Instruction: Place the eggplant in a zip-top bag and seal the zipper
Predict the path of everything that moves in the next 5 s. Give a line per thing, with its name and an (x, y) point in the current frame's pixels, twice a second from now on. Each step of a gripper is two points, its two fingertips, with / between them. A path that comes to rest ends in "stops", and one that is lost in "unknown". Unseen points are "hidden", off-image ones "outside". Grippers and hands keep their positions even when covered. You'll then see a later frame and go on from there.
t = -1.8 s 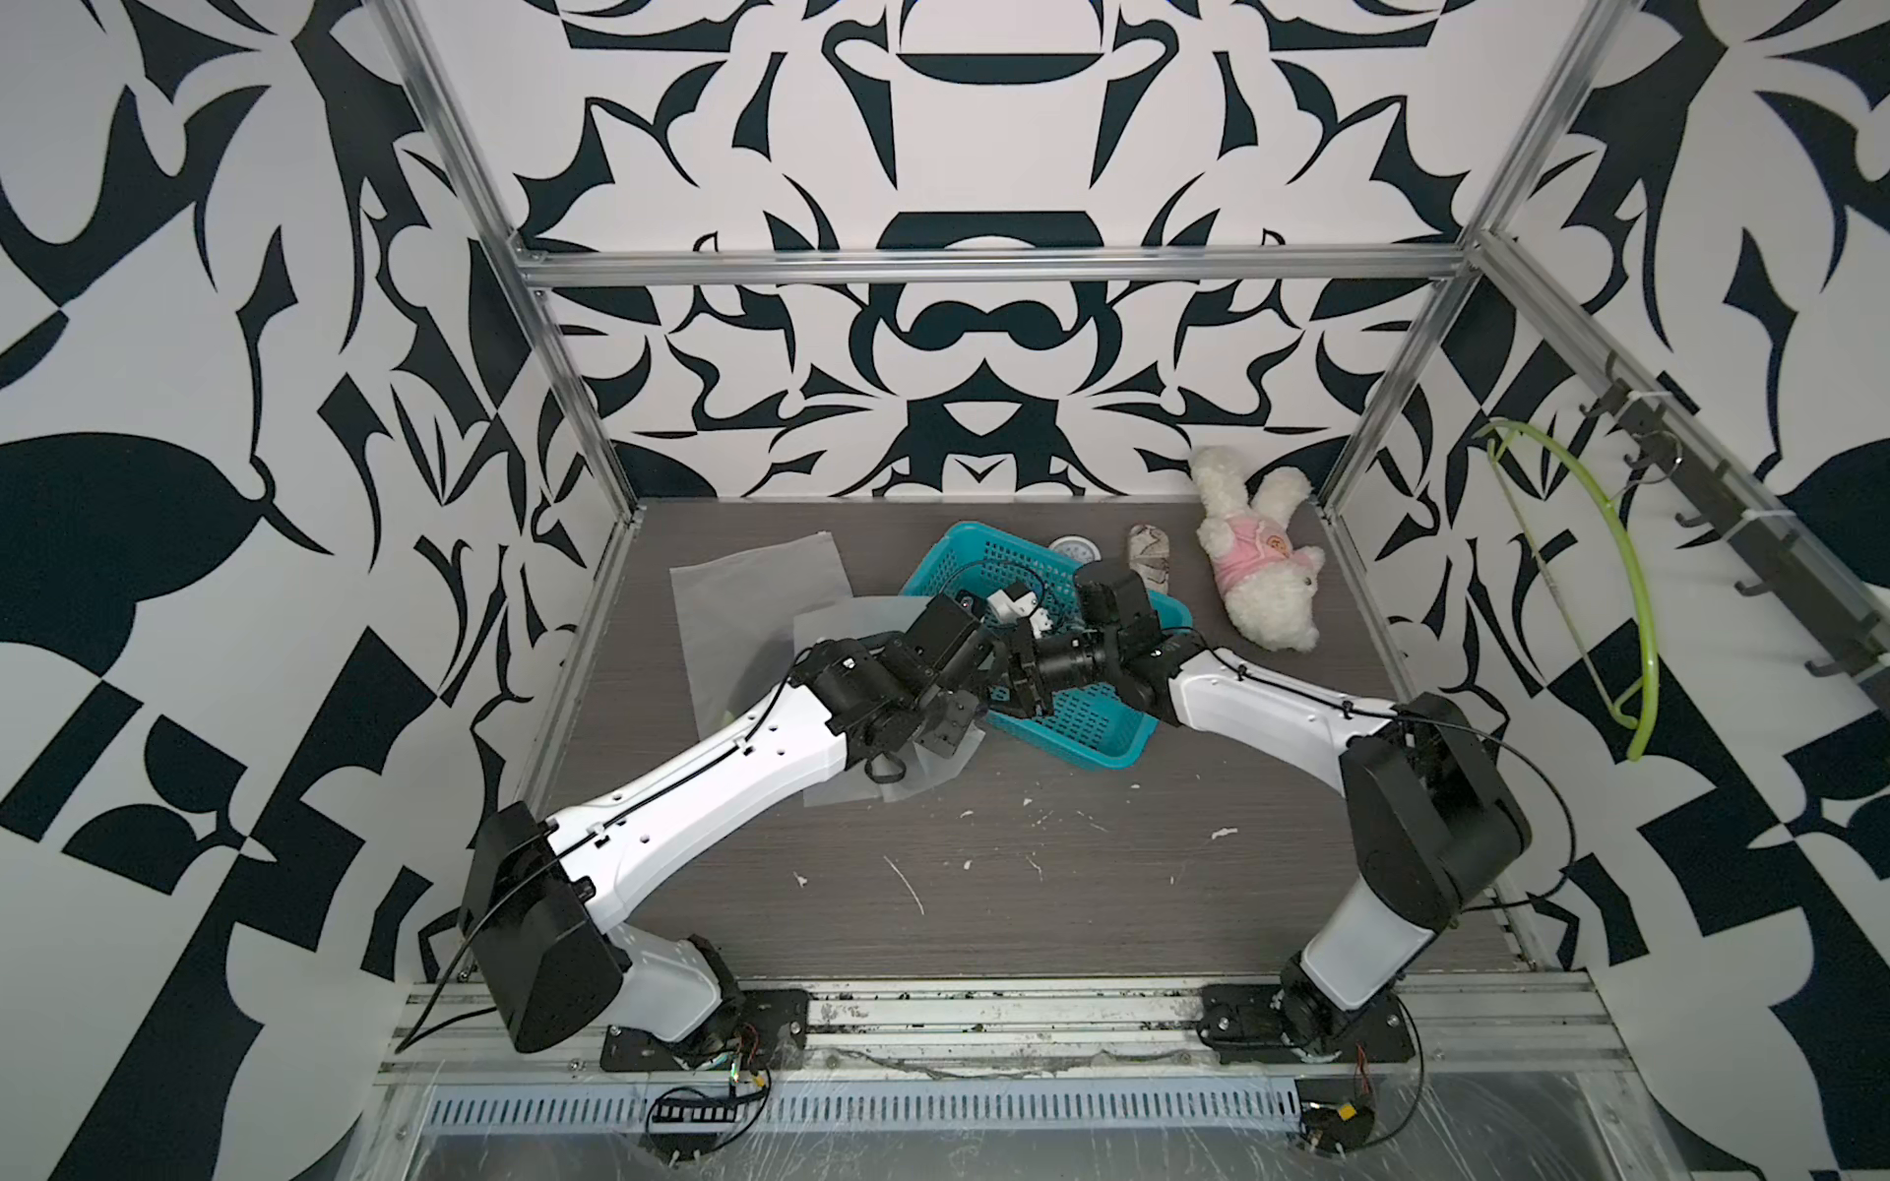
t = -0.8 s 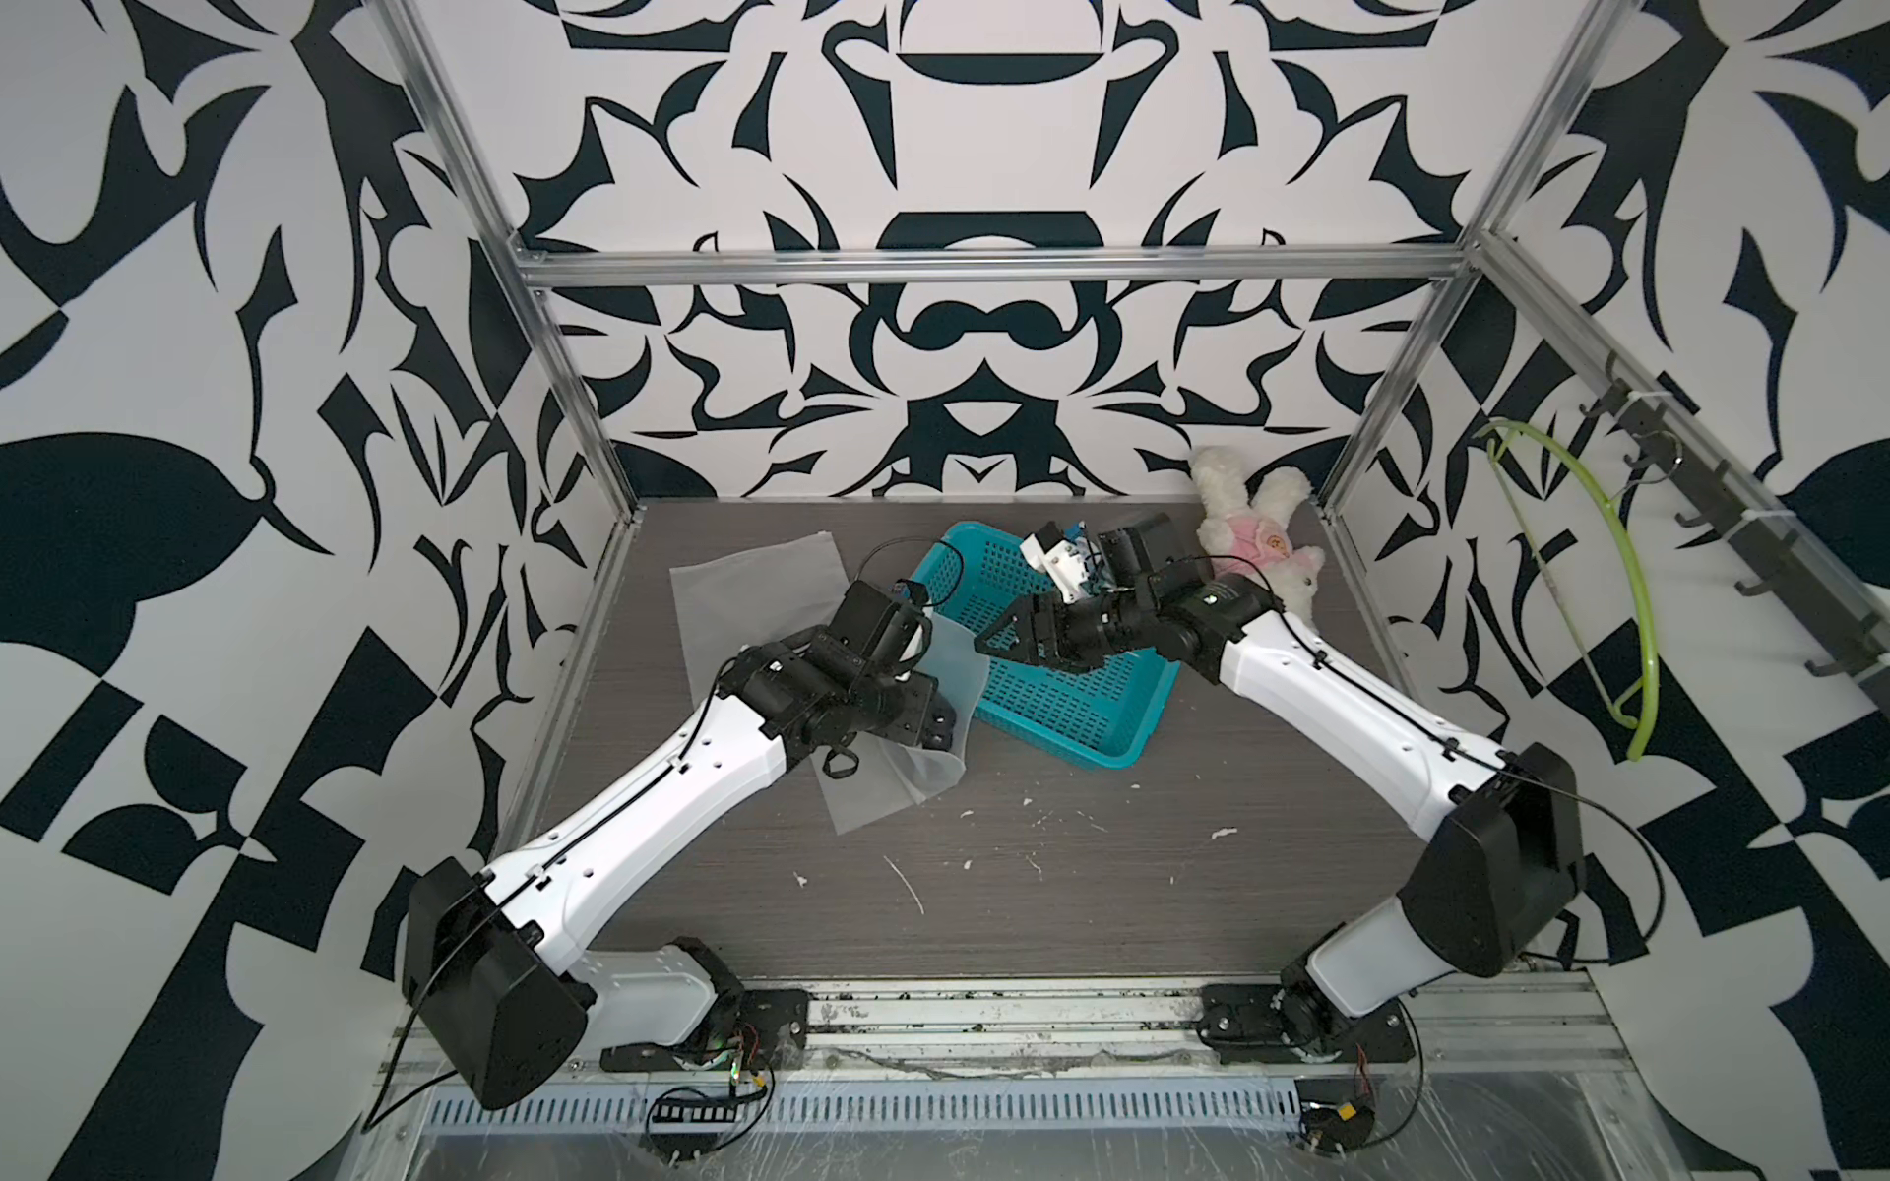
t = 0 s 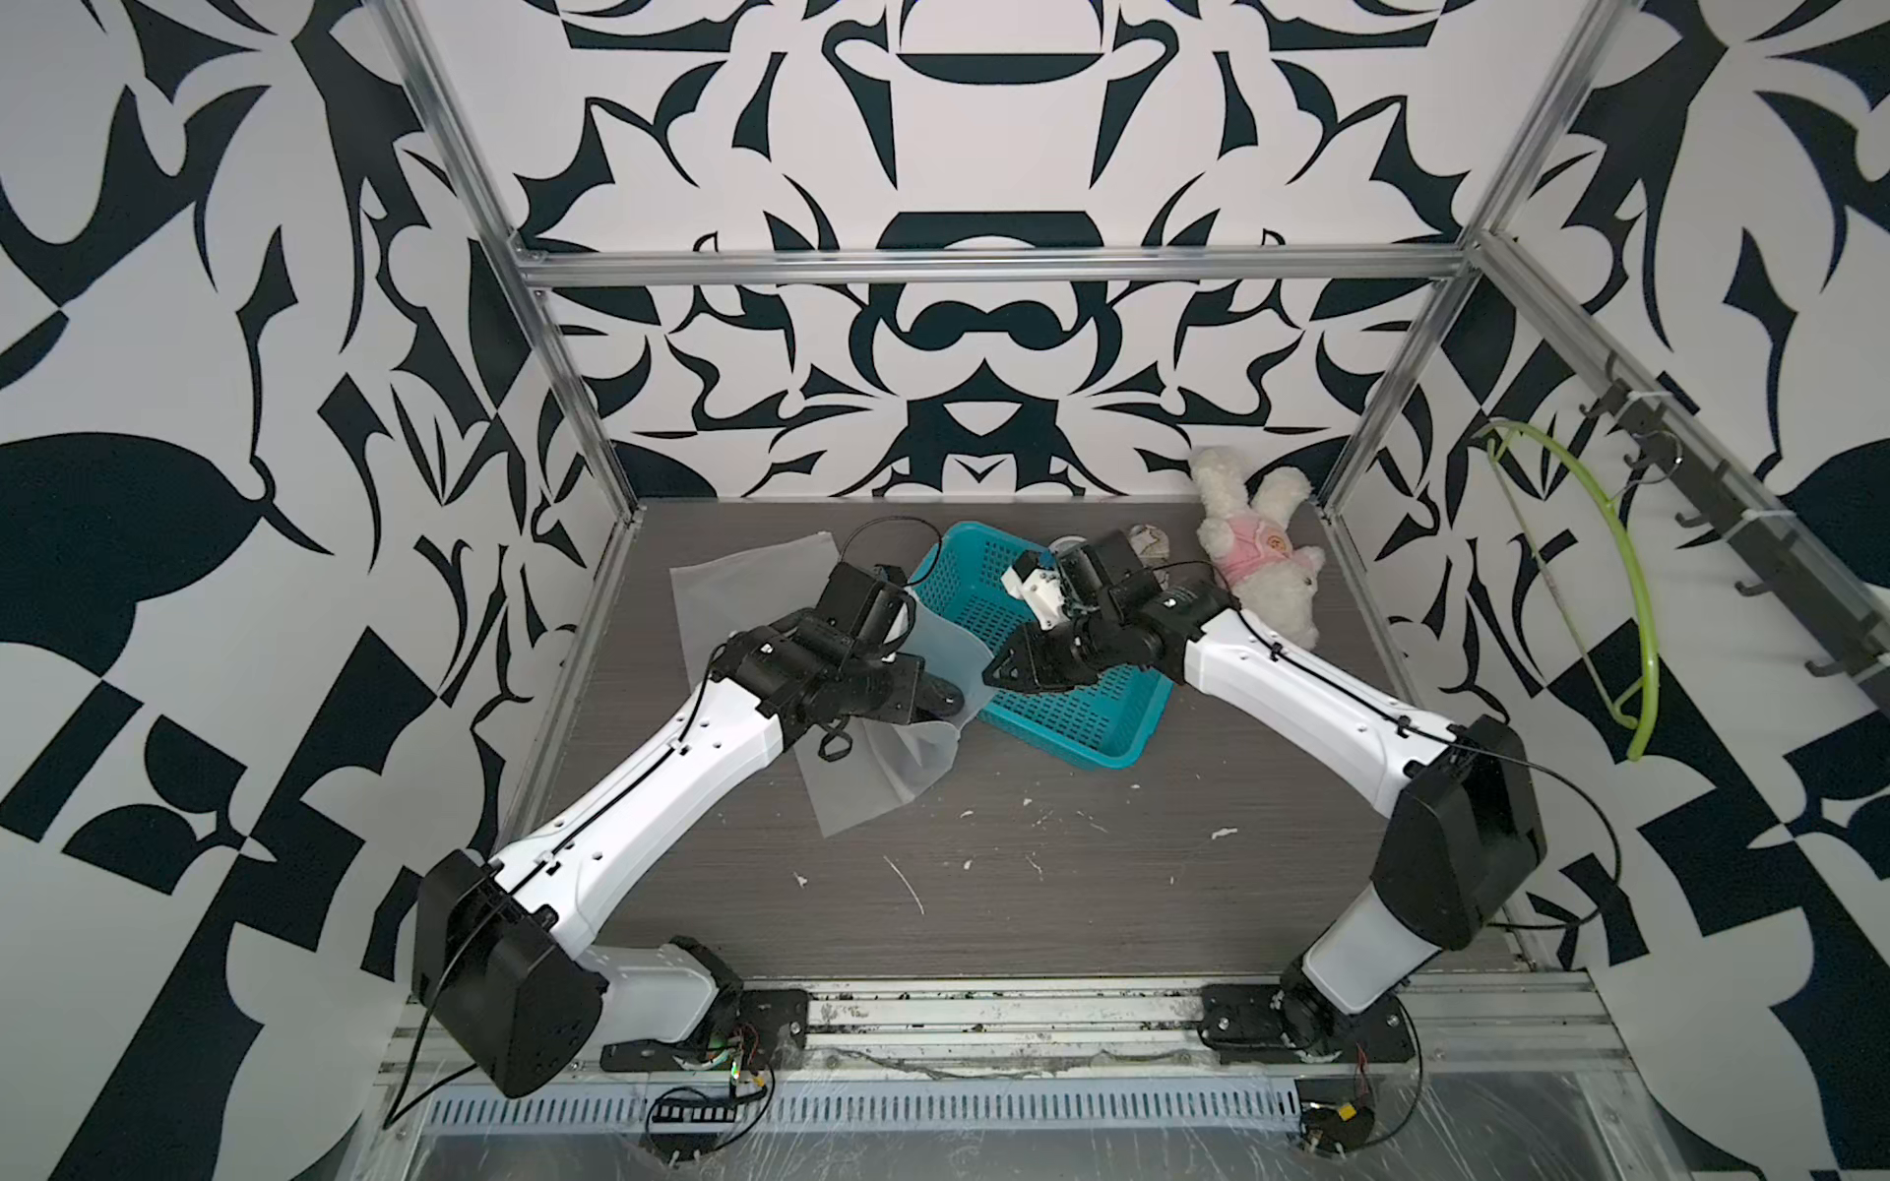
translucent zip-top bag: (886, 717) (883, 723) (891, 725) (898, 726) (912, 726) (930, 722) stops
dark purple eggplant: (927, 697) (930, 697) (937, 701) (934, 710) (932, 726) stops
robot's left gripper: (902, 684)/(903, 684) (920, 680)/(921, 680) (932, 692)/(933, 692) (936, 692)/(936, 692) (905, 668)/(935, 676) (870, 609)/(903, 631) (910, 588)/(927, 628) (932, 593)/(936, 636) (945, 605)/(943, 628) (949, 611)/(947, 625) (953, 620)/(953, 620)
robot's right gripper: (985, 679)/(999, 679) (958, 673)/(987, 662) (957, 664)/(978, 638) (955, 634)/(958, 630) (963, 640)/(964, 639) (977, 634)/(978, 633) (977, 645)/(978, 644) stops

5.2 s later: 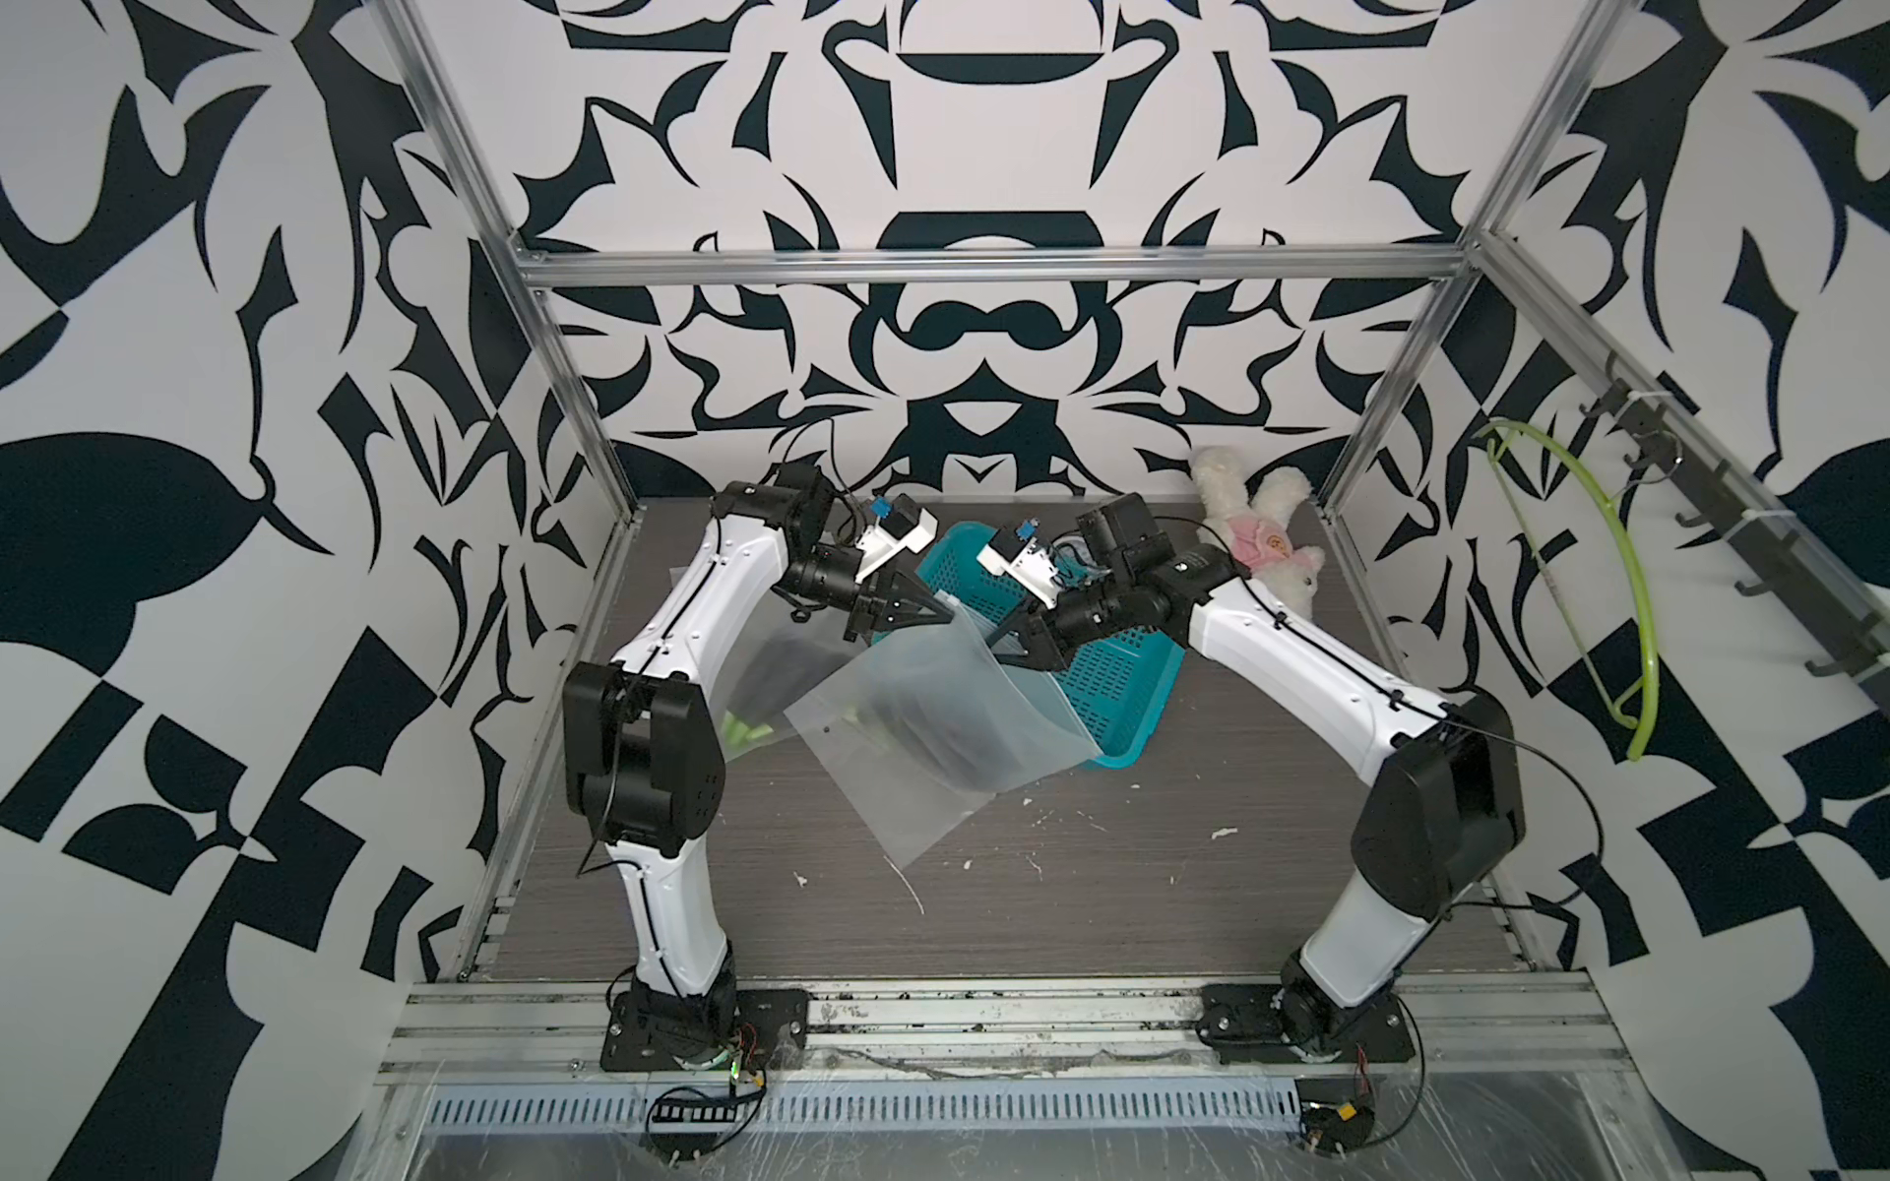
translucent zip-top bag: (939, 729) (936, 732) (936, 732) (936, 732) (935, 732) (934, 732) (929, 729) (918, 718) (904, 704) (888, 695) (875, 686)
dark purple eggplant: (936, 735) (930, 741) (930, 741) (930, 741) (929, 741) (928, 741) (922, 738) (909, 729) (894, 721) (882, 715) (873, 711)
robot's left gripper: (952, 617)/(952, 617) (953, 624)/(953, 625) (954, 627)/(954, 627) (954, 625)/(954, 625) (954, 622)/(954, 622) (950, 620)/(950, 620) (946, 616)/(946, 616) (935, 604)/(935, 604) (910, 594)/(910, 594) (883, 584)/(884, 584) (864, 561)/(864, 561)
robot's right gripper: (980, 653)/(986, 644) (1000, 626)/(1006, 596) (973, 614)/(973, 588) (950, 612)/(950, 593) (948, 602)/(949, 597) (949, 609)/(949, 605) (950, 608)/(950, 606) (950, 605)/(950, 603) (952, 612)/(952, 610) (963, 628)/(964, 626) (1001, 647)/(1001, 645)

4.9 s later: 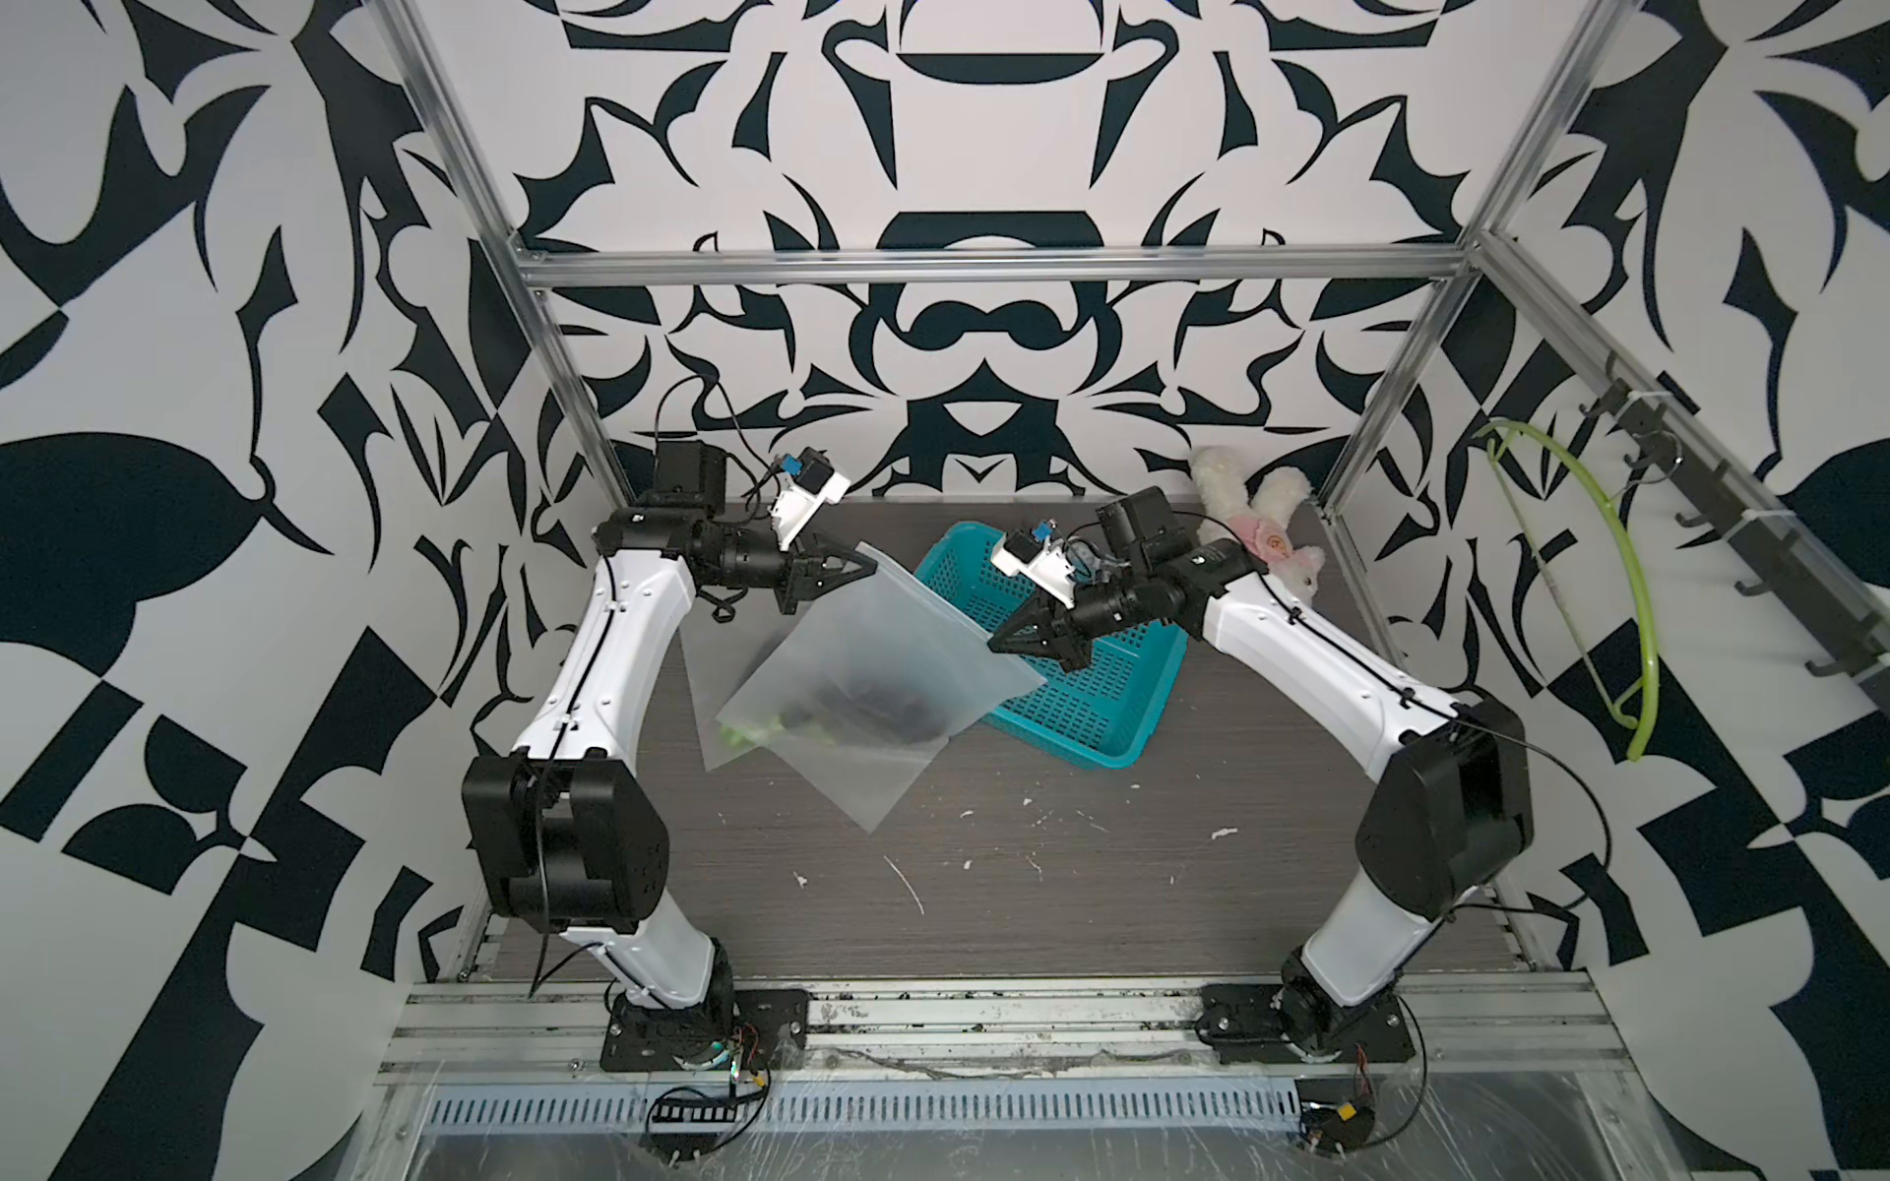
translucent zip-top bag: (877, 688) (868, 678) (861, 674) (832, 670) (774, 689) (795, 731) (830, 769) (846, 787) stops
dark purple eggplant: (874, 712) (867, 708) (856, 706) (817, 715) (765, 748) (796, 778) (839, 806) (861, 818) stops
robot's left gripper: (871, 565)/(871, 565) (857, 553)/(857, 553) (845, 546)/(845, 546) (829, 557)/(829, 557) (745, 580)/(746, 580) (680, 666)/(680, 666) (745, 724)/(746, 724) (718, 739)/(765, 721) (645, 670)/(717, 637) (603, 686)/(679, 651) (670, 694)/(741, 672)
robot's right gripper: (995, 643)/(995, 641) (1023, 656)/(1024, 654) (1032, 676)/(1041, 661) (1051, 651)/(1066, 630) (1048, 637)/(1065, 618) (1042, 634)/(1060, 617) (1041, 636)/(1059, 621) (1047, 642)/(1070, 626) (1101, 627)/(1157, 607) (1213, 647)/(1291, 658) (1246, 654)/(1328, 672)

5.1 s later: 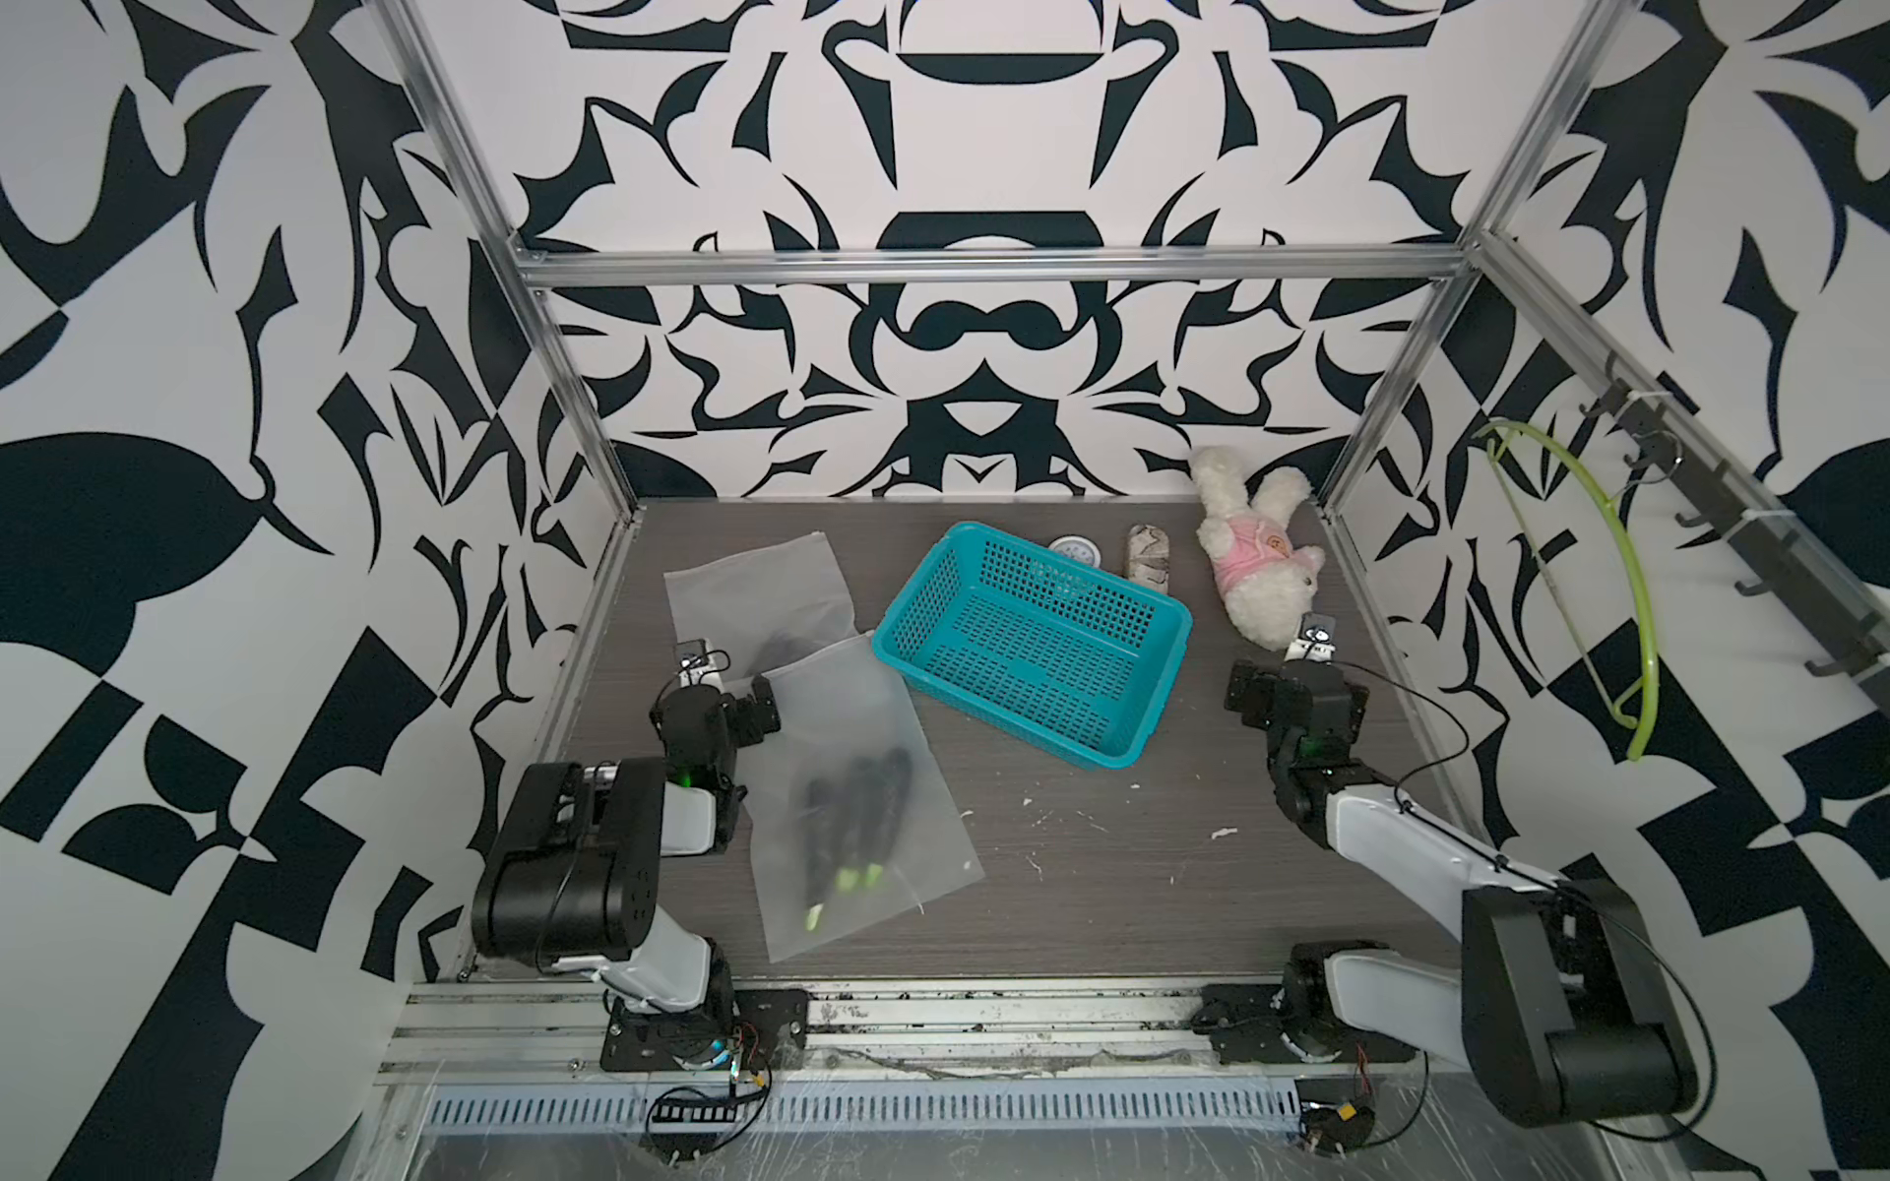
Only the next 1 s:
robot's right gripper: (1250, 661)/(1333, 680) (1226, 671)/(1305, 684) (1194, 685)/(1269, 688)

